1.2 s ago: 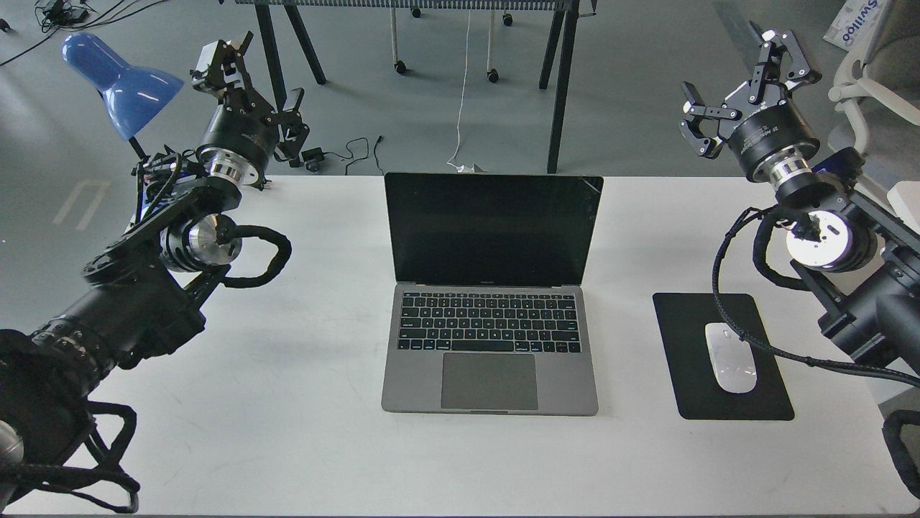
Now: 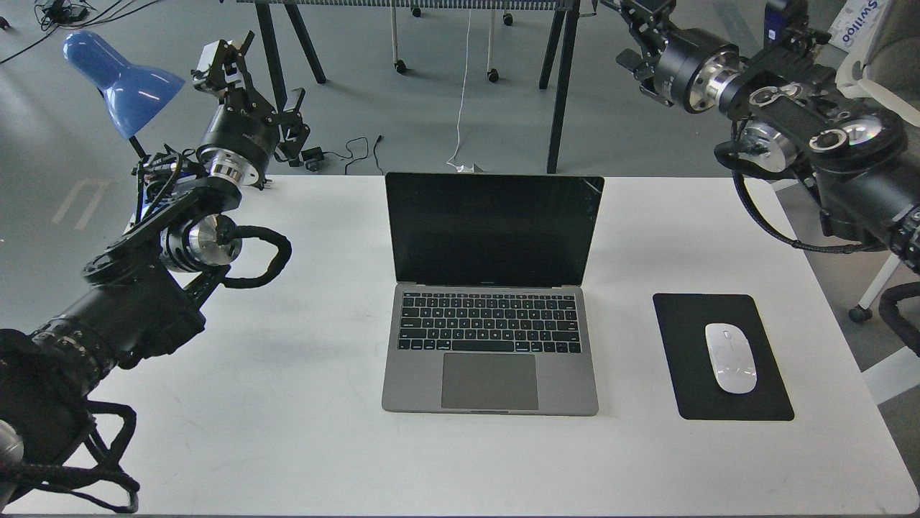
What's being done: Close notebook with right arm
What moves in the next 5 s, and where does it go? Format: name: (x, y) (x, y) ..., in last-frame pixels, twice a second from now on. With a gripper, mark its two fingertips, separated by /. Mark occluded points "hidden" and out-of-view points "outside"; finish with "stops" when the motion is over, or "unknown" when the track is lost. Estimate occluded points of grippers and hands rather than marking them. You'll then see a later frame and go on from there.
grey laptop: (492, 294) (492, 294) (492, 294) (492, 294) (492, 294) (492, 294) (492, 299) (492, 320) (492, 341) (491, 348) (490, 348)
robot's right gripper: outside/(621, 52) (564, 54)/(597, 92) (564, 111)/(597, 145) (539, 123)/(573, 156) (522, 120)/(556, 154) (518, 119)/(556, 151) (475, 155)/(516, 179) (447, 215)/(493, 227) (454, 290)/(500, 292) (476, 350)/(521, 346) (487, 383)/(532, 378)

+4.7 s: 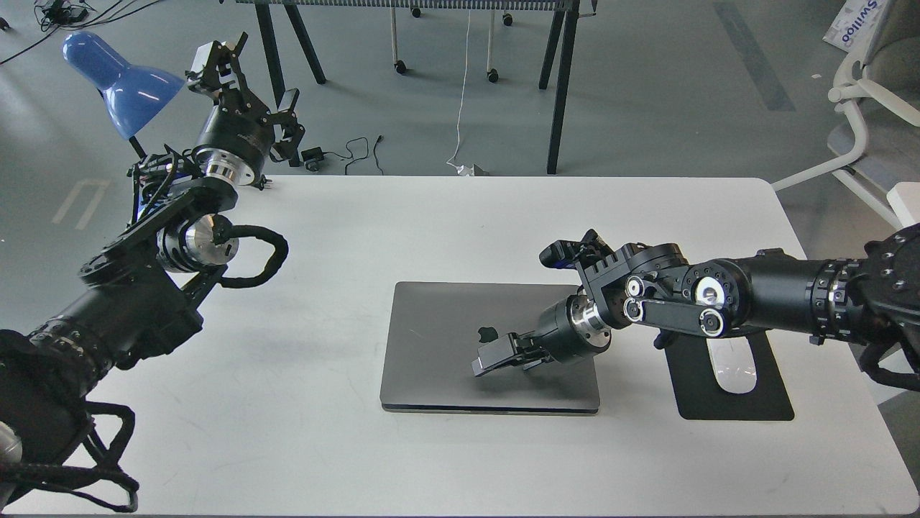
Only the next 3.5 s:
robot's right gripper: (477, 366)/(522, 362) (487, 385)/(532, 380) (444, 191)/(490, 201) outside/(575, 27) outside/(626, 34) (682, 12)/(633, 70) stops

